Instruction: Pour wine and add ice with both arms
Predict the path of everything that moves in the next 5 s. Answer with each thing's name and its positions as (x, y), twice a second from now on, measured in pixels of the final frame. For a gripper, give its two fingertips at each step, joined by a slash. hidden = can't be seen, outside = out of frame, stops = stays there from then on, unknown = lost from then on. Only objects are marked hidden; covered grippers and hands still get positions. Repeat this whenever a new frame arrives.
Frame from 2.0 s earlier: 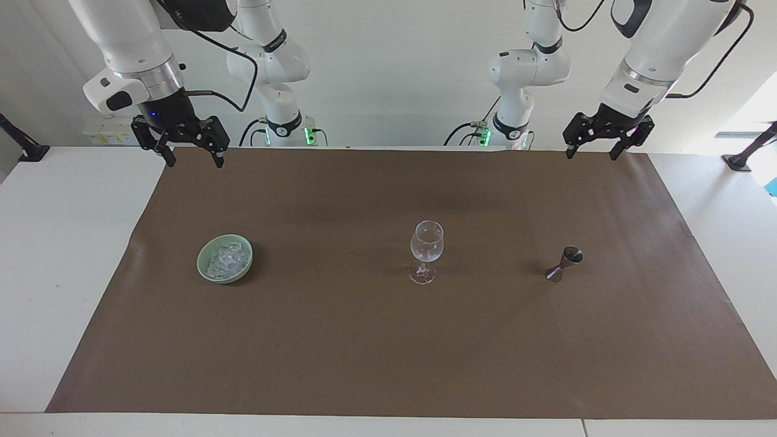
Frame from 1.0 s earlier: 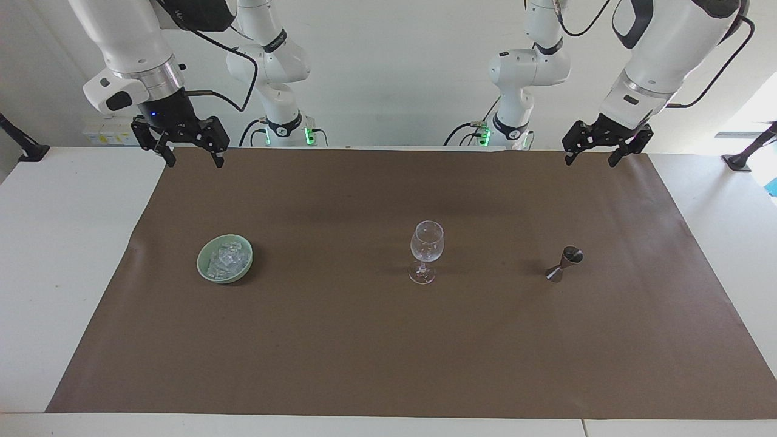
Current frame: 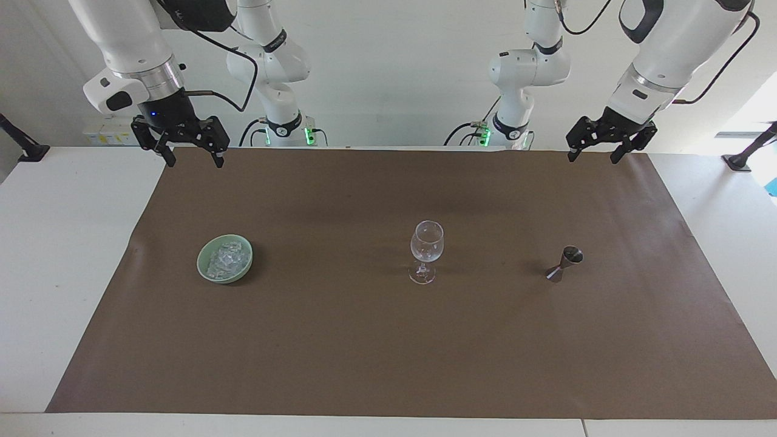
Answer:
robot's left gripper: (573, 159)/(613, 160) (571, 163)/(603, 161) (572, 167)/(600, 160) (574, 182)/(587, 165) (585, 203)/(582, 180) (591, 223)/(571, 198) (589, 234)/(561, 212) (582, 247)/(553, 228) (574, 256)/(543, 238) (574, 268)/(542, 250) (581, 273)/(548, 256)

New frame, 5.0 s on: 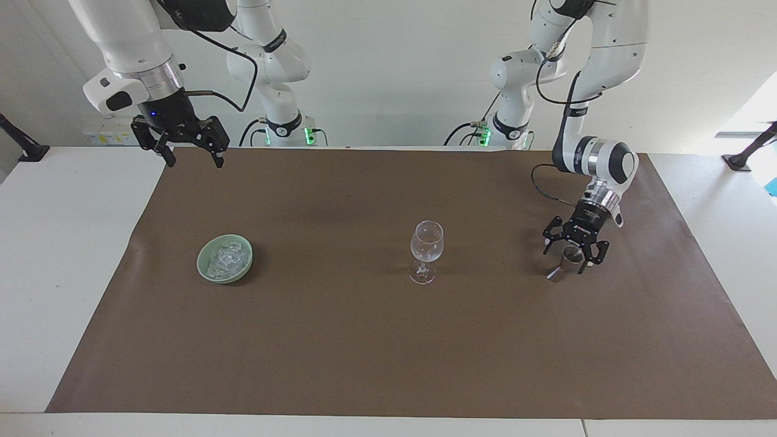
metal jigger: (565, 263) (565, 263) (565, 263) (565, 263) (565, 263) (565, 263) (565, 264) (566, 265) (560, 267) (537, 260) (503, 245)
robot's left gripper: (581, 273)/(548, 256) (578, 274)/(550, 259) (577, 275)/(550, 262) (570, 276)/(548, 265) (571, 276)/(551, 265) (569, 275)/(554, 268) (565, 274)/(557, 270) (567, 275)/(559, 271) (556, 281)/(548, 277) (525, 266)/(517, 262) (486, 250)/(478, 245)

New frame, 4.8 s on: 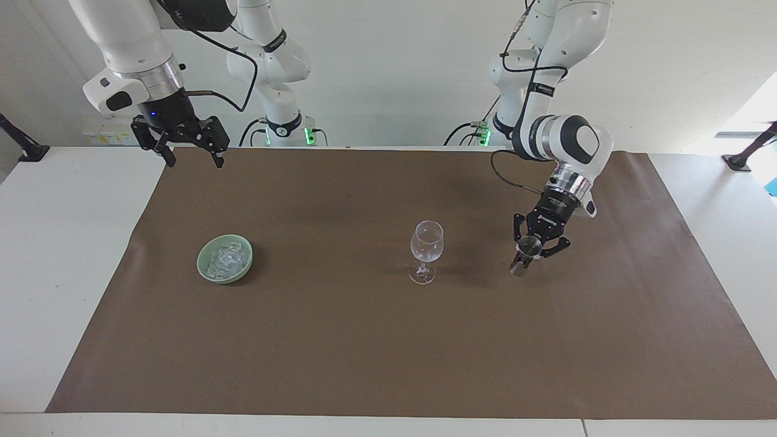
metal jigger: (524, 254) (465, 229) (456, 226) (451, 225) (449, 225) (450, 227) (450, 230) stops
robot's left gripper: (501, 255)/(493, 251) (465, 242)/(458, 237) (460, 239)/(453, 235) (451, 236)/(445, 232) (452, 236)/(446, 234) (451, 238)/(446, 236) (450, 243)/(446, 240) stops

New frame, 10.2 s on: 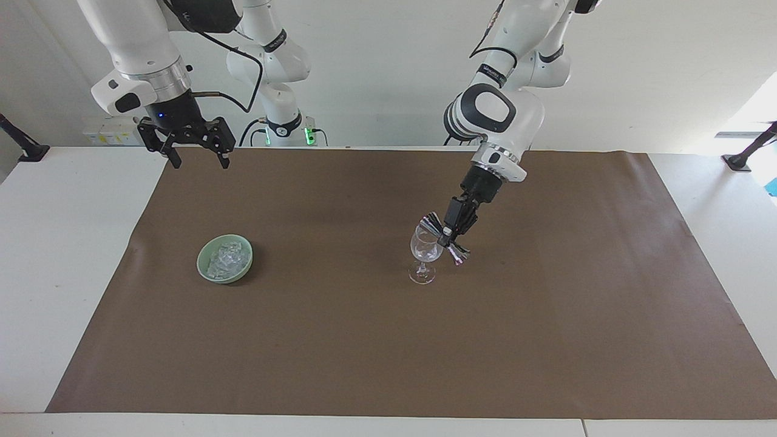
metal jigger: (446, 238) (457, 242) (460, 239) (478, 242) (485, 243) (497, 244) (514, 246) (527, 247) (537, 243) (544, 241) (550, 241)
robot's left gripper: (448, 249)/(450, 250) (457, 252)/(455, 252) (470, 249)/(465, 247) (490, 255)/(483, 252) (507, 259)/(500, 256) (510, 258)/(502, 255) (521, 260)/(513, 257) (533, 259)/(525, 255) (538, 256)/(530, 252) (548, 251)/(541, 247) (551, 253)/(545, 248)
robot's right gripper: (179, 165)/(225, 165) (172, 164)/(217, 166) (160, 177)/(202, 181) (166, 196)/(204, 202) (174, 224)/(209, 231) (176, 228)/(209, 235) (194, 238)/(223, 243) (209, 248)/(230, 252) (213, 252)/(233, 255) stops

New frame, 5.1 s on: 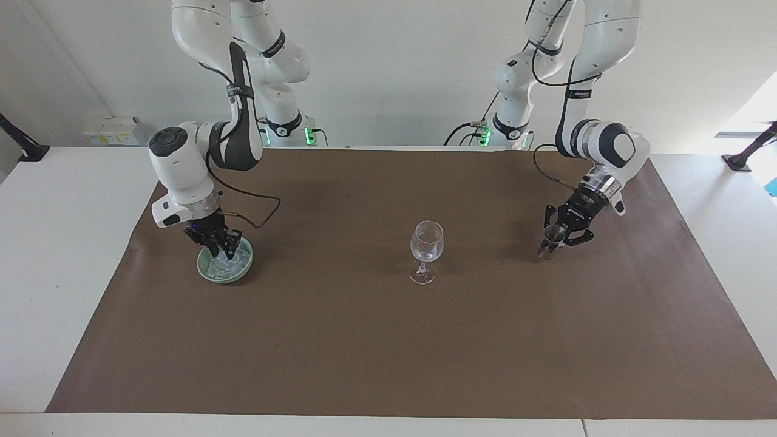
metal jigger: (551, 242) (551, 246) (559, 255) stops
clear ice cube: (226, 256) (226, 256) (223, 253) (251, 237) (317, 218) (355, 214) (389, 214) (424, 218) (433, 225) (431, 235) (426, 250)
robot's left gripper: (551, 254)/(545, 250) (555, 262)/(548, 258) (559, 267)/(552, 262) (561, 268)/(555, 263) (566, 269)/(557, 263) (569, 270)/(554, 259) (582, 271)/(555, 249) (594, 266)/(575, 244) (604, 254)/(595, 234) (611, 239)/(617, 224) (614, 212)/(634, 202)
robot's right gripper: (216, 255)/(231, 258) (220, 255)/(229, 257) (219, 250)/(228, 252) (263, 229)/(274, 229) (318, 216)/(330, 214) (368, 212)/(380, 209) (406, 216)/(417, 213) (419, 218)/(430, 214) (429, 227)/(440, 223) stops

